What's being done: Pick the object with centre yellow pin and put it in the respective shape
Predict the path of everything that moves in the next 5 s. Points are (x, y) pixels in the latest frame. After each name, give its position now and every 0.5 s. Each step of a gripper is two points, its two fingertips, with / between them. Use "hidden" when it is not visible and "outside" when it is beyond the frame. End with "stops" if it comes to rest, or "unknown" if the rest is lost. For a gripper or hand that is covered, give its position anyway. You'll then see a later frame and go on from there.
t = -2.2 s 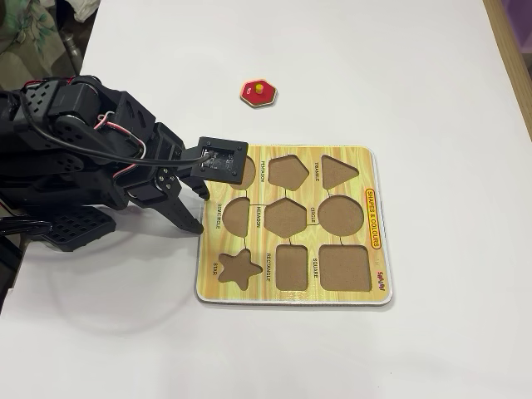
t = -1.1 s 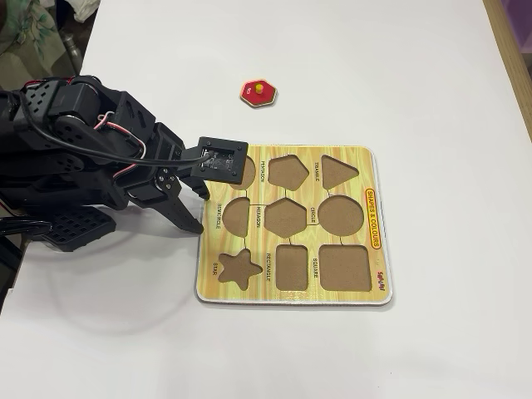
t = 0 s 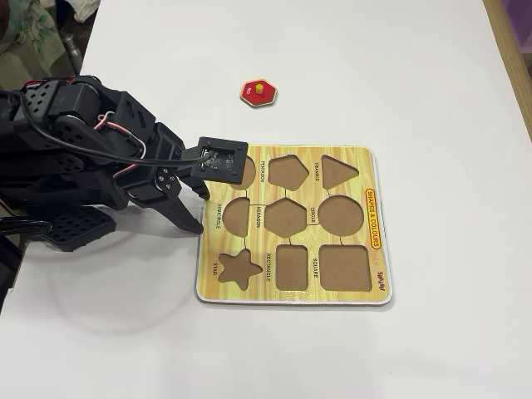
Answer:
gripper: (207, 203)/(201, 232) (207, 203)/(201, 232) (207, 203)/(200, 232) (206, 200)/(199, 228) (210, 179)/(203, 209) (236, 148)/(237, 176) (257, 97)/(267, 120) (258, 74)/(273, 94) (265, 67)/(281, 85) (253, 66)/(270, 81) (254, 73)/(272, 89)

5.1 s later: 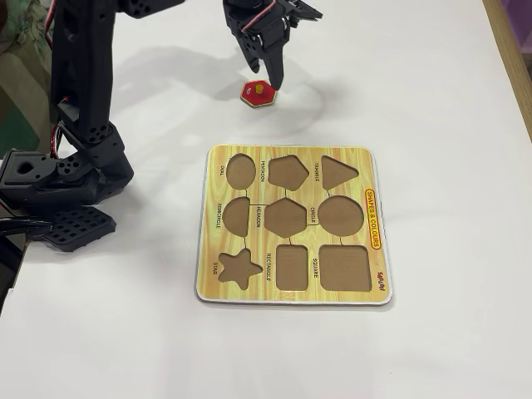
red hexagon piece with yellow pin: (258, 93) (258, 93) (258, 93) (258, 92) (270, 89) (286, 111) (294, 154) (266, 190) (266, 200) (276, 204) (285, 209)
gripper: (258, 76)/(274, 91) (256, 88)/(272, 104) (255, 92)/(270, 107) (255, 91)/(257, 93) (265, 84)/(267, 87) (291, 98)/(293, 101) (294, 151)/(295, 155) (260, 189)/(260, 193) (260, 195)/(260, 199) (287, 187)/(287, 191) (293, 194)/(293, 199)

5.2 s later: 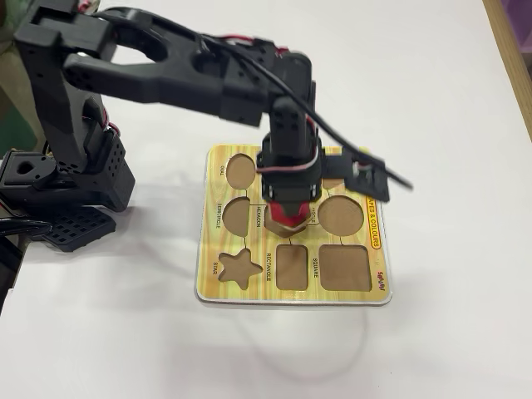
red hexagon piece with yellow pin: (289, 211) (287, 218) (298, 213) (298, 215) (298, 218) (293, 218) (287, 217) (284, 217) (300, 219) stops
gripper: (289, 204)/(289, 209) (287, 211)/(287, 215) (298, 203)/(298, 208) (299, 198)/(299, 203) (299, 211)/(298, 216) (299, 208)/(298, 212) (282, 207)/(282, 211) (282, 208)/(281, 213) (305, 211)/(304, 230) (299, 208)/(296, 234) (299, 205)/(297, 231)

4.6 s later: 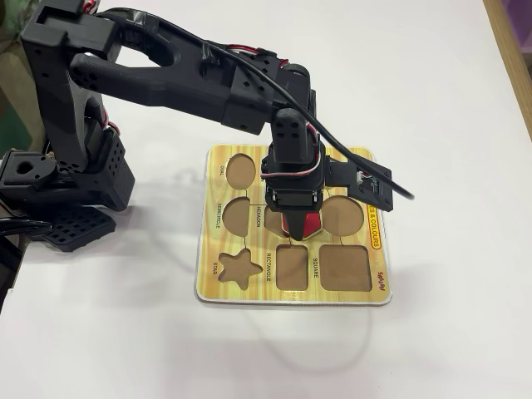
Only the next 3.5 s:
gripper: (299, 207)/(296, 233) (299, 202)/(296, 229) (254, 187)/(251, 214) (248, 161)/(244, 189) (237, 161)/(233, 189) (223, 197)/(219, 223) (208, 202)/(204, 225) (207, 201)/(207, 202)

